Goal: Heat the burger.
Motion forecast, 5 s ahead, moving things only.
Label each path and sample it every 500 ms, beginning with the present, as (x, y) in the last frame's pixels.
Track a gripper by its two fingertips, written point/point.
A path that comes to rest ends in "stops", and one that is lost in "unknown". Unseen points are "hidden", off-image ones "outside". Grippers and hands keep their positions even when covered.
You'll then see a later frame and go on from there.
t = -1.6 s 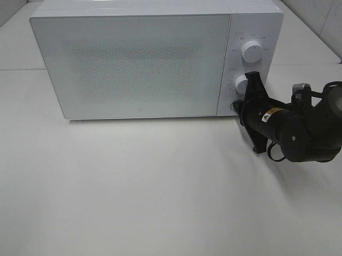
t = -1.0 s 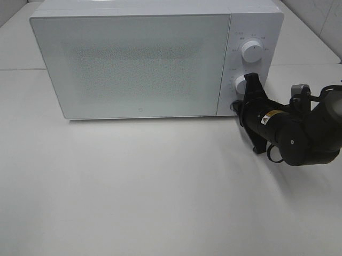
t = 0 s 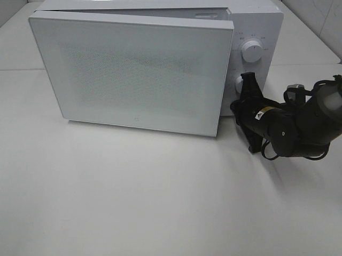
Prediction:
white microwave door: (135, 75) (115, 93) (95, 112) (91, 115) stops
right gripper: (232, 108)/(232, 104) (234, 108)/(234, 104) (235, 109)/(235, 105) (235, 111)/(235, 107) (236, 114)/(236, 110) (246, 126)/(247, 121) (258, 153)/(261, 145) (263, 176)/(272, 154) (276, 203)/(290, 163) (251, 176)/(261, 134) (215, 149)/(218, 109)

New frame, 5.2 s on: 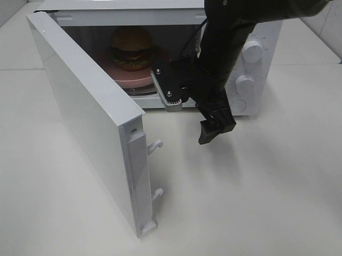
right gripper: (200, 142)/(200, 103) (179, 130)/(179, 92) (159, 118)/(159, 81) (144, 107)/(144, 73) (133, 98)/(134, 66) (129, 95)/(130, 64) (127, 95)/(128, 64) (127, 94)/(128, 68) (127, 93)/(127, 73) (127, 91)/(127, 79) (130, 90)/(130, 83)

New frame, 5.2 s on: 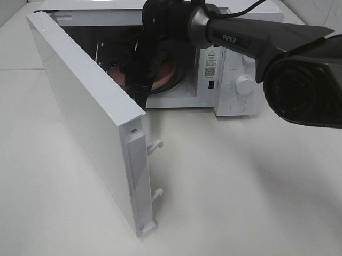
pink plate: (136, 69) (142, 74) (148, 80) (154, 87) (152, 86) (155, 85) (167, 90) (183, 95) (203, 98) (237, 109) (283, 136)
burger: (136, 51) (142, 55) (147, 61) (152, 67) (151, 63) (154, 60) (166, 64) (183, 67) (205, 68) (236, 77) (284, 106)
right gripper: (131, 91)/(131, 84) (137, 95)/(137, 88) (146, 103)/(146, 95) (157, 111)/(157, 103) (163, 113)/(163, 103) (173, 114)/(173, 105) (191, 120)/(191, 110) (212, 125)/(212, 115) (235, 129)/(235, 118) (278, 143)/(278, 131) (321, 175)/(321, 162)

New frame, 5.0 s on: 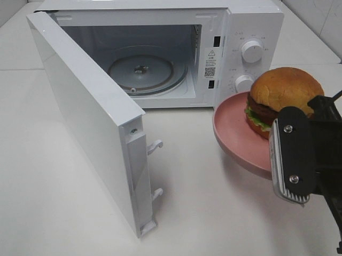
pink plate: (283, 136) (328, 123) hidden hidden hidden hidden hidden hidden hidden hidden hidden
burger: (284, 106) (340, 99) hidden hidden hidden hidden hidden hidden hidden hidden hidden
right gripper: (321, 175)/(321, 162) (317, 163)/(327, 148) outside outside outside outside outside (322, 179)/(335, 166) (306, 187)/(327, 171) (304, 185)/(325, 170) (307, 176)/(329, 165)

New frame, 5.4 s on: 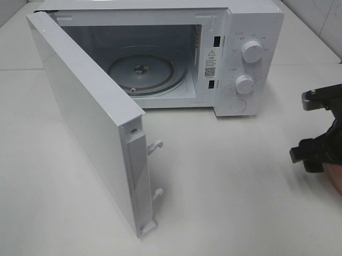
right gripper: (310, 170)/(332, 161) (324, 146)/(341, 136) (283, 130)/(333, 128) outside outside outside outside outside outside outside outside

